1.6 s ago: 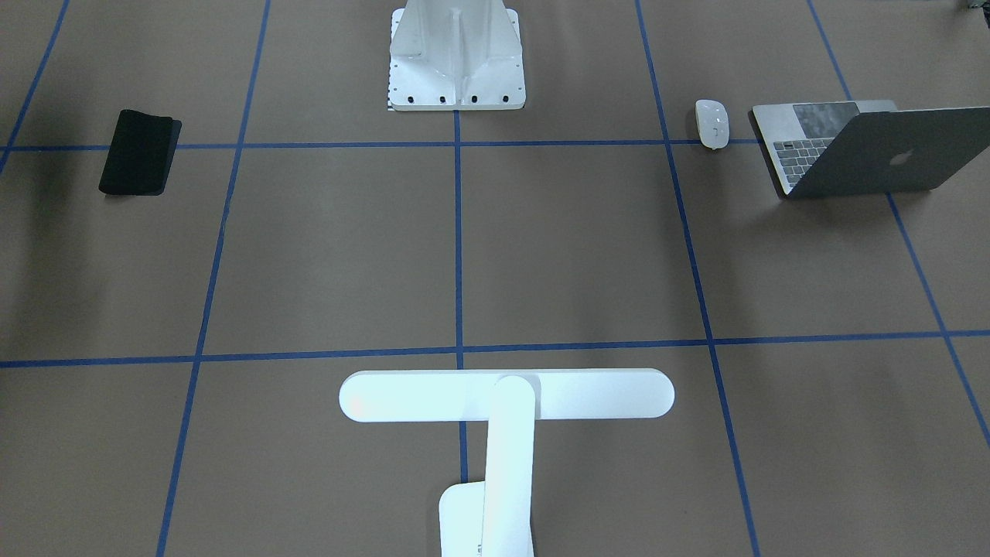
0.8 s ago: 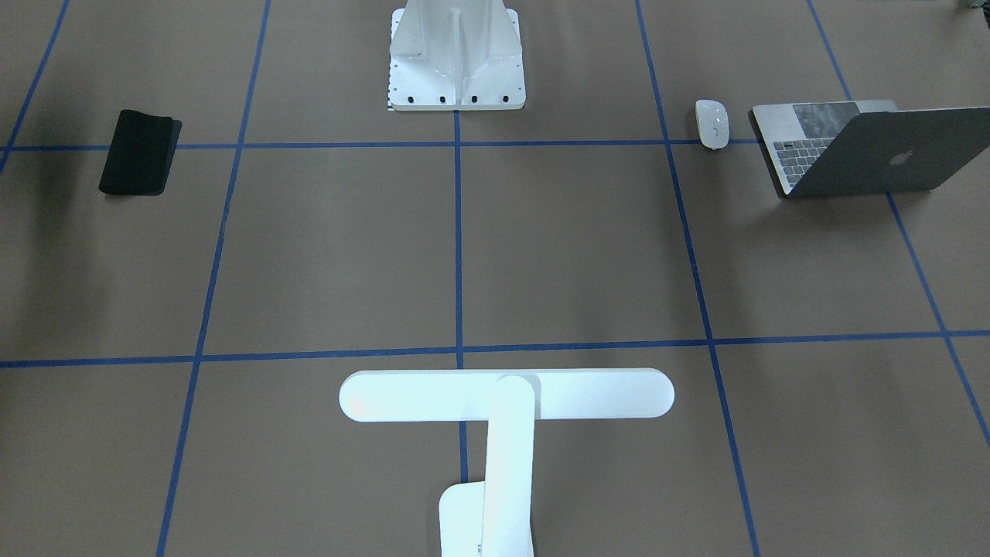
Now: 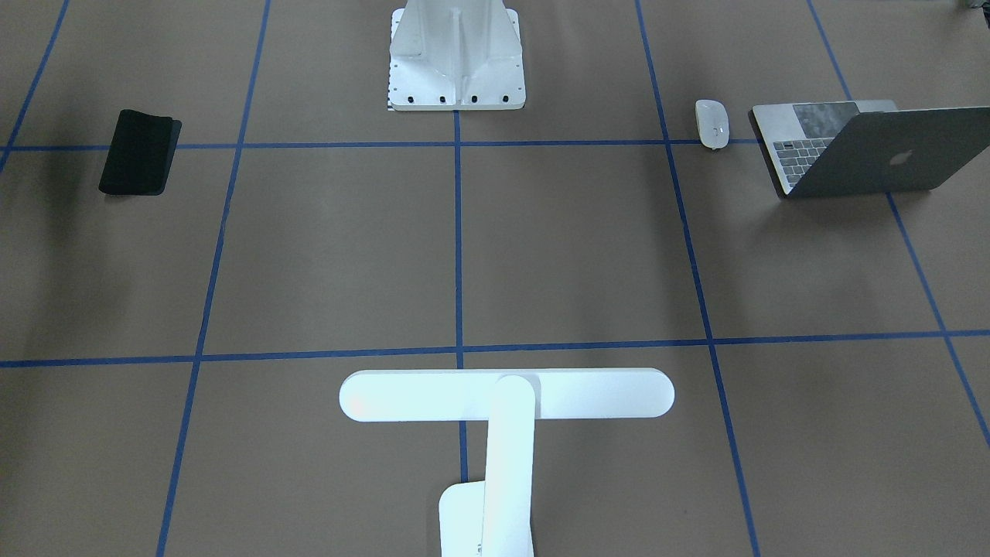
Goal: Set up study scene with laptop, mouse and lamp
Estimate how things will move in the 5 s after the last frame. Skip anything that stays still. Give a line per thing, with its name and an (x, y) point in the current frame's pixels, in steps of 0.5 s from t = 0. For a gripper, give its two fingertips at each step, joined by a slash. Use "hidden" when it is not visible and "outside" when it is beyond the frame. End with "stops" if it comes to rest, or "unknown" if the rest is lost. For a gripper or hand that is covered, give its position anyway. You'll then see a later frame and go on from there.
grey laptop: (863, 150) (863, 150) (863, 150) (863, 150) (863, 150) (863, 150) (863, 150) (863, 150) (872, 158) (879, 166) (871, 175)
robot's left gripper: outside outside outside outside (979, 90)/(983, 127) (953, 95)/(955, 132) (942, 105)/(942, 140) (931, 119)/(933, 144) (924, 145)/(924, 148) (917, 142)/(917, 145) (919, 153)/(920, 155)

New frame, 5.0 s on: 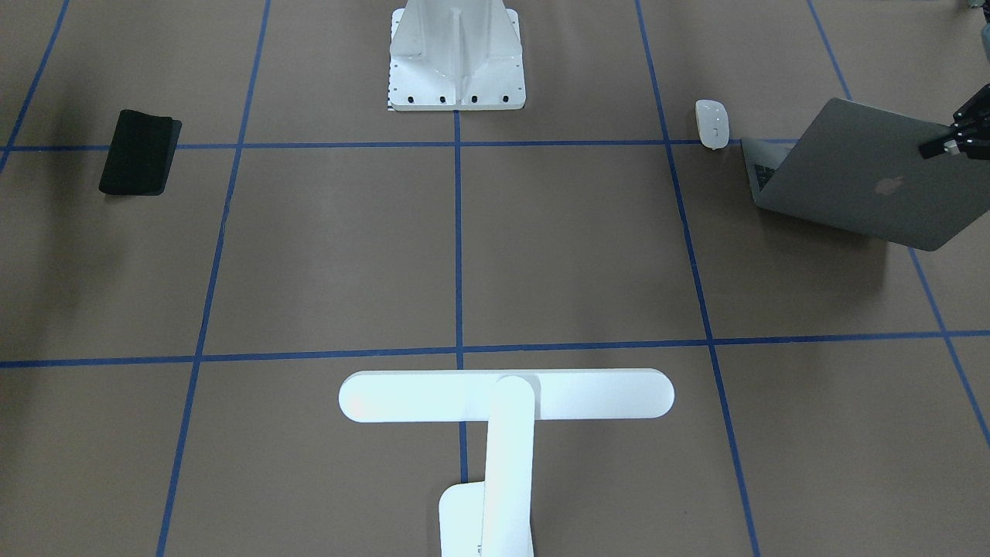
grey laptop: (872, 175) (828, 198) (783, 221) (737, 244) (670, 263) (617, 281) (583, 298) (549, 315) (517, 343) (486, 369) (477, 374)
robot's left gripper: (919, 152)/(920, 155) (912, 176)/(912, 179) (842, 197)/(842, 200) (753, 225)/(753, 229) (660, 248)/(660, 252) (583, 264)/(583, 268) (551, 295)/(550, 299) (555, 331)/(555, 335) (545, 372)/(545, 376) (485, 362)/(485, 365) (469, 363)/(469, 366)

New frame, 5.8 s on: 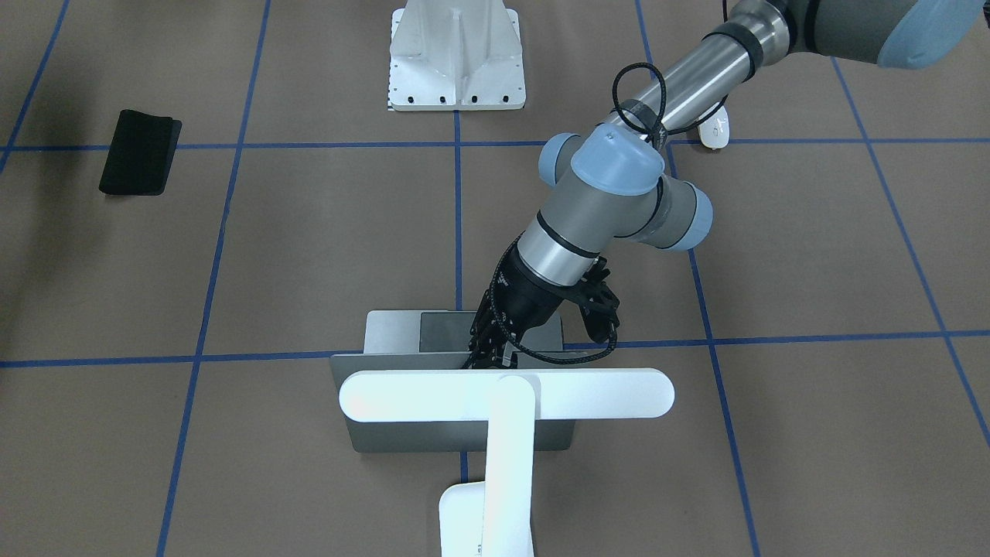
robot's left gripper: (463, 380)/(463, 383) (467, 362)/(467, 393) (509, 311)/(506, 338) (584, 277)/(578, 301) (729, 273)/(722, 295) (805, 266)/(795, 280) (810, 257)/(798, 267) (810, 242)/(798, 249) (810, 233)/(798, 238) stops
robot's right gripper: outside outside outside outside outside (34, 162)/outside (113, 152)/(72, 165) (124, 152)/(82, 162) (137, 146)/(97, 157) (147, 141)/(107, 153) (148, 141)/(114, 151)

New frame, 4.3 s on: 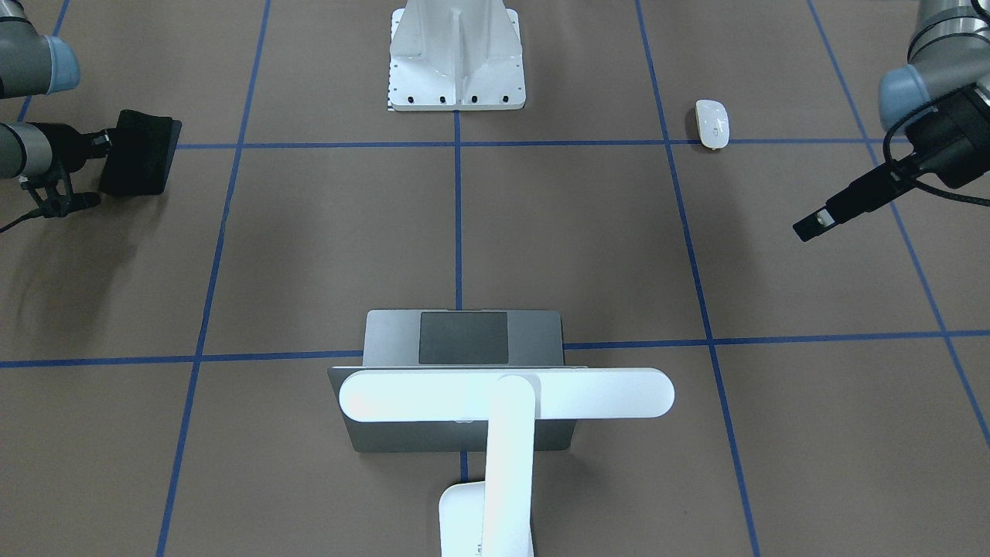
black mouse pad: (139, 152) (148, 151) (156, 150) (122, 183) (79, 223) (62, 252) (81, 267) (100, 282) (143, 281) (195, 274) (247, 281)
robot's left gripper: (810, 231)/(798, 235) (809, 228)/(797, 232) (810, 227)/(798, 231) (821, 225)/(809, 228) (906, 255)/(897, 259) outside outside outside stops
robot's right gripper: (145, 142)/(104, 154) (149, 140)/(110, 152) (143, 143)/(129, 148) (135, 155)/(135, 155) (84, 195)/(83, 196) (26, 225)/(25, 225) (1, 250)/outside (71, 258)/(70, 258) (159, 241)/(158, 241) (212, 231)/(211, 231) (235, 238)/(234, 238)

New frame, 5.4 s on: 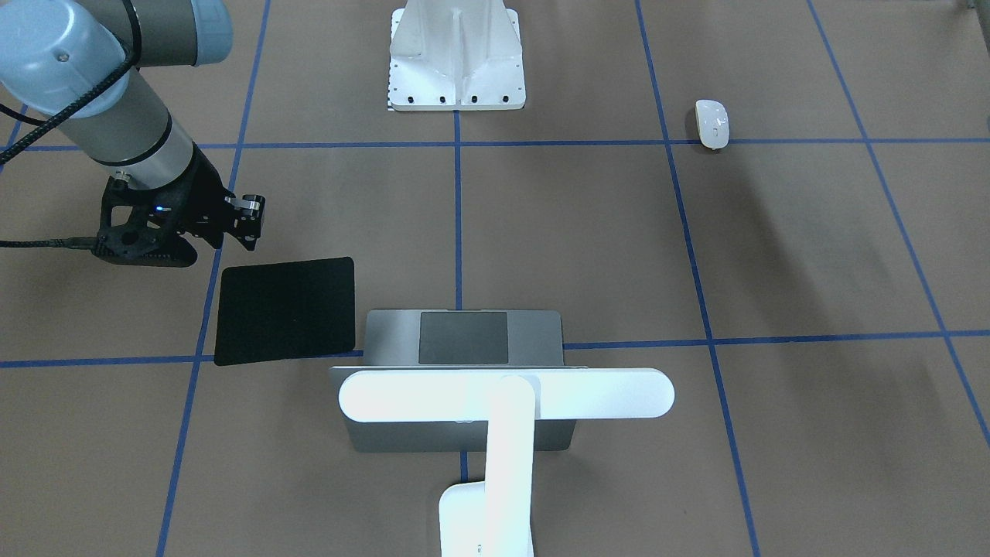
robot's left gripper: outside outside (973, 288)/(945, 291) (894, 262)/(867, 267) (834, 211)/(802, 217) (788, 179)/(752, 183) (760, 163)/(723, 165) (745, 148)/(709, 147) (736, 138)/(699, 136) (729, 131)/(693, 131) (723, 129)/(687, 127)
robot's right gripper: (245, 246)/(224, 245) (263, 244)/(196, 241) (229, 250)/(162, 249) (167, 255)/(98, 260) (117, 248)/(48, 259) (85, 238)/(15, 252) (73, 232)/(4, 249) stops

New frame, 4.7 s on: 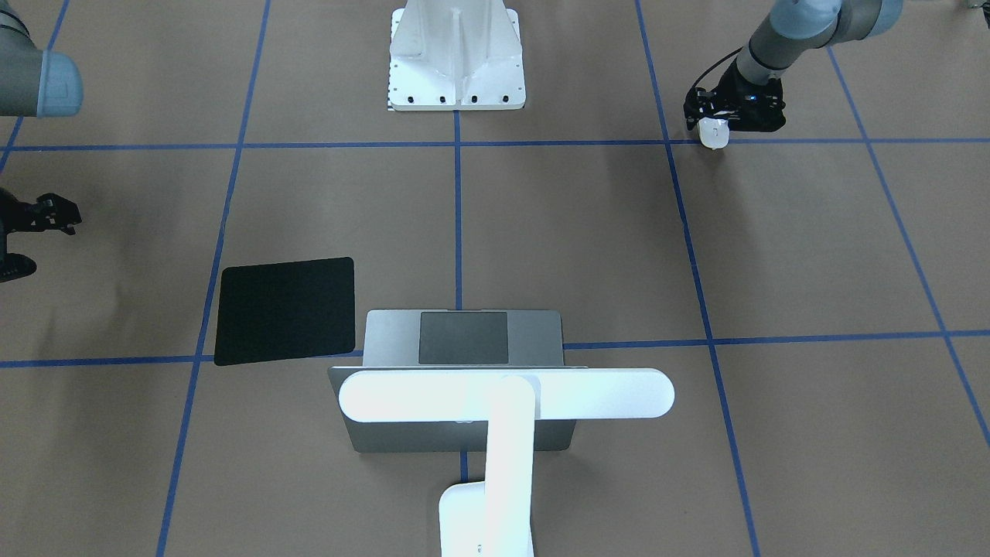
white computer mouse: (712, 124) (708, 123) (705, 123) (702, 122) (677, 130) (655, 139) (615, 159) (531, 196) (468, 227) (411, 245) (352, 244)
robot's left gripper: (725, 130)/(689, 129) (721, 128)/(687, 127) (716, 128)/(689, 127) (709, 123)/(682, 121) (683, 126)/(655, 122) (656, 148)/(629, 142) (602, 168)/(571, 162) (541, 197)/(508, 192) (479, 231)/(444, 229) (423, 255)/(385, 255) (362, 252)/(323, 253)
robot's right gripper: (68, 230)/(0, 247) (68, 231)/outside (68, 230)/outside (67, 230)/outside (55, 227)/outside (37, 228)/outside (32, 231)/outside (27, 234)/outside (28, 235)/outside (30, 236)/outside (38, 232)/outside

